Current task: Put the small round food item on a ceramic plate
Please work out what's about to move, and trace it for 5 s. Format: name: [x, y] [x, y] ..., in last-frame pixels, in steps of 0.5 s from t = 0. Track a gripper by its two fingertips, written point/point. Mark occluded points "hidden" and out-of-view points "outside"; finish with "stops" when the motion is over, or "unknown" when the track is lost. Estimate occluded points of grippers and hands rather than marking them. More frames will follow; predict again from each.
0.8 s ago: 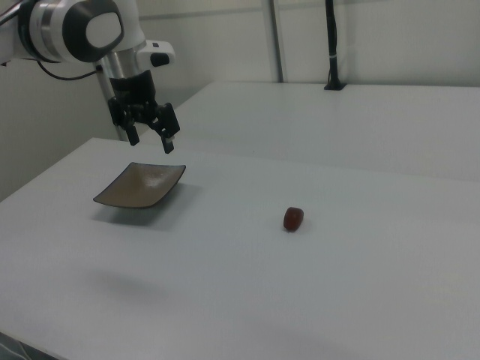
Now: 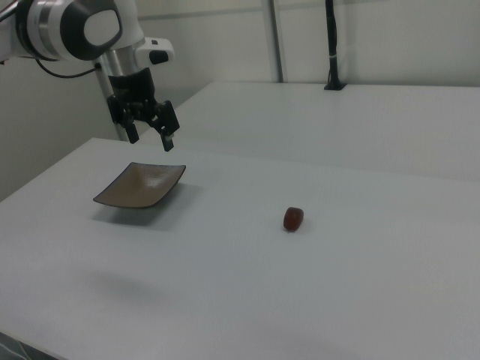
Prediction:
small reddish-brown date: [293, 219] [293, 219] [293, 219] [293, 219] [293, 219] [293, 219] [293, 219] [293, 217] [288, 211] [252, 185] [215, 159]
gripper: [169, 149]/[137, 142] [171, 149]/[139, 142] [178, 151]/[147, 144] [221, 140]/[192, 132] [268, 158]/[239, 151] [295, 194]/[267, 188] [302, 213]/[274, 207] [306, 221]/[285, 217] [303, 213]/[291, 210] [279, 169]/[268, 168] [223, 146]/[210, 145]

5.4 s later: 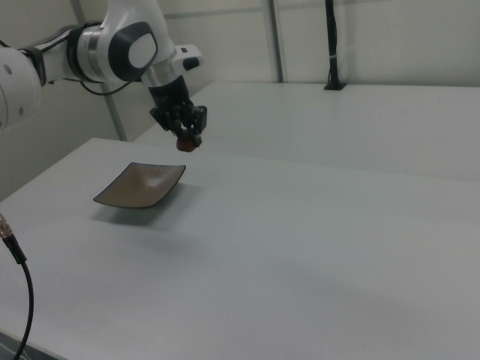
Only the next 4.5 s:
small reddish-brown date: [187, 139] [164, 148] [141, 156] [140, 171] [142, 186] stops
gripper: [198, 145]/[185, 144] [164, 146]/[152, 144] [149, 158]/[138, 156] [145, 174]/[135, 172] [149, 188]/[138, 186] [155, 189]/[132, 185] [152, 156]/[127, 151] [153, 119]/[130, 111] [155, 124]/[133, 113] [169, 143]/[139, 134]

